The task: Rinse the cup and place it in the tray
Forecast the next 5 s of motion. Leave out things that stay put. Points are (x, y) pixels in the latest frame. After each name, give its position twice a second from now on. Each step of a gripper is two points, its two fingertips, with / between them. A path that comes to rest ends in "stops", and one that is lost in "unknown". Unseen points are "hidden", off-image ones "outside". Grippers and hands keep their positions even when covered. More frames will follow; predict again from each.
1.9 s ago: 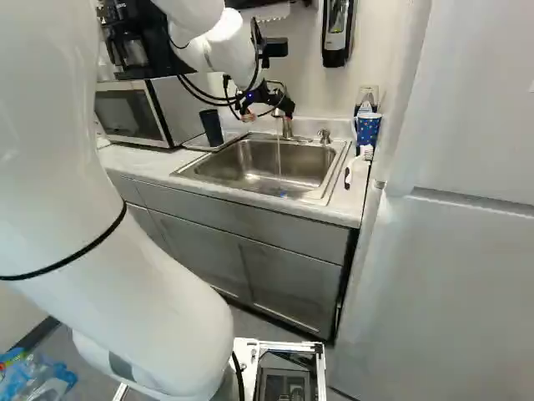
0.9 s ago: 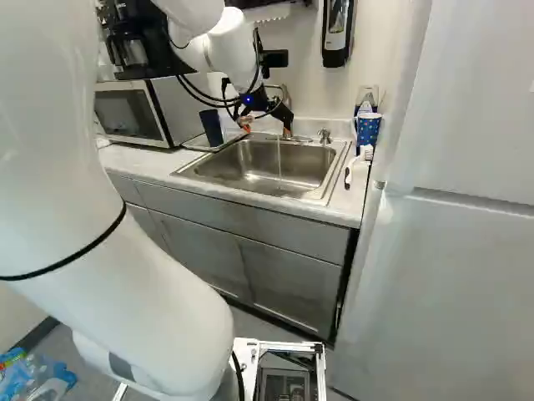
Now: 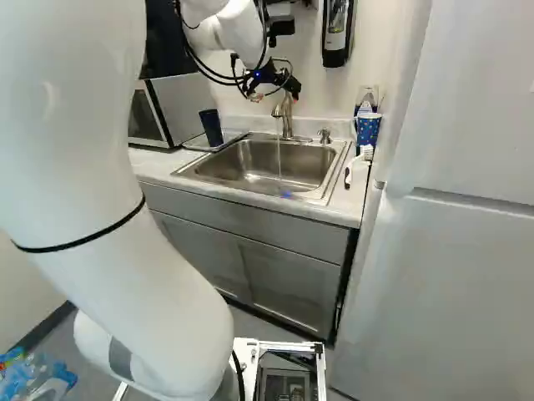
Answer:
black gripper with orange tips: (255, 100)/(295, 100) (257, 87)/(295, 86) (254, 79)/(290, 77) (251, 76)/(287, 73) (250, 76)/(285, 73) (249, 80)/(285, 77) (251, 84)/(285, 81) (249, 86)/(283, 84) (247, 90)/(282, 88) (250, 93)/(285, 90) (252, 105)/(289, 102)

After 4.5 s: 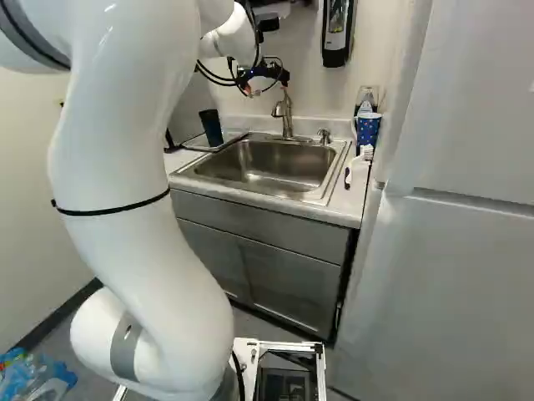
metal faucet handle: (285, 94) (285, 94) (285, 94) (285, 94) (285, 94) (285, 94) (285, 94) (293, 94) (301, 93) (305, 92) (293, 90)
black gripper with orange tips: (249, 93)/(285, 89) (251, 104)/(288, 101) (253, 116)/(292, 113) (255, 128)/(296, 124) stops

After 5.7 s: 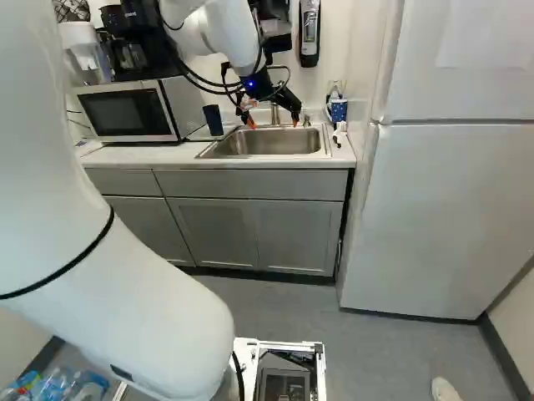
black gripper with orange tips: (255, 129)/(295, 127) (255, 129)/(295, 126) (255, 129)/(295, 126) (255, 129)/(295, 126) (253, 131)/(294, 128) (252, 135)/(293, 132) (249, 141)/(290, 140) (243, 151)/(284, 149) (238, 161)/(278, 161) (233, 173)/(273, 172) (230, 184)/(270, 182)

